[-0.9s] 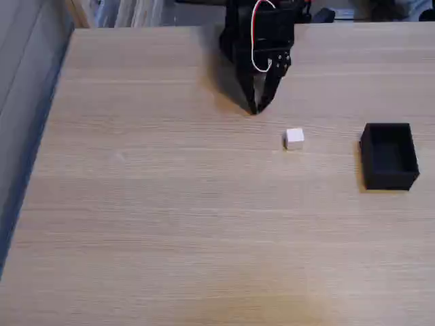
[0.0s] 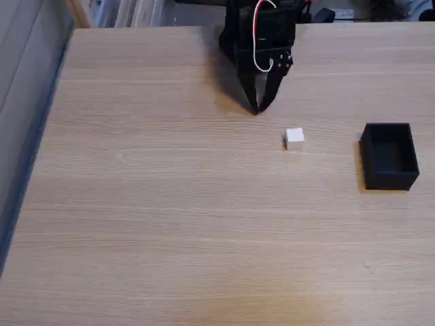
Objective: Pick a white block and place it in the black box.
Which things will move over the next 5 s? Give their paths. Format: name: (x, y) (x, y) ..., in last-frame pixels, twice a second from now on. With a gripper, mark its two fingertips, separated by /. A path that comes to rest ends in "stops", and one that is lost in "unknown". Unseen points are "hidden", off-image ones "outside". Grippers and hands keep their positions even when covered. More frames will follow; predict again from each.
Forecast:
white block: (294, 139) (294, 139) (294, 139) (294, 139) (294, 139) (294, 139) (294, 139) (294, 139) (296, 134) (318, 121) (384, 98)
gripper: (260, 111)/(260, 111) (260, 111)/(260, 111) (258, 112)/(259, 112) (266, 111)/(286, 110) (275, 115)/(306, 113) (283, 127)/(314, 124) (286, 139)/(316, 137) (284, 143)/(310, 141) (285, 144)/(296, 143) (313, 127)/(325, 124) (377, 109)/(390, 103)

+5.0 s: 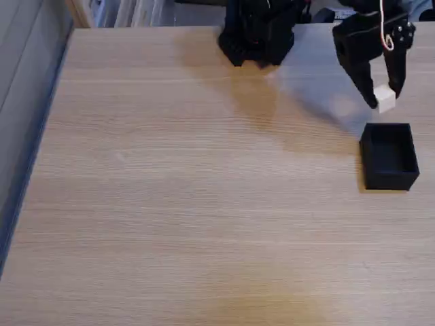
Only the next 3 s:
white block: (384, 98) (400, 119) (392, 157) (389, 173) stops
gripper: (377, 109)/(390, 103) (392, 128)/(406, 123) (388, 128)/(403, 122) (323, 121)/(323, 121) (272, 119)/(272, 119) (256, 114)/(256, 114) (256, 111)/(256, 111)

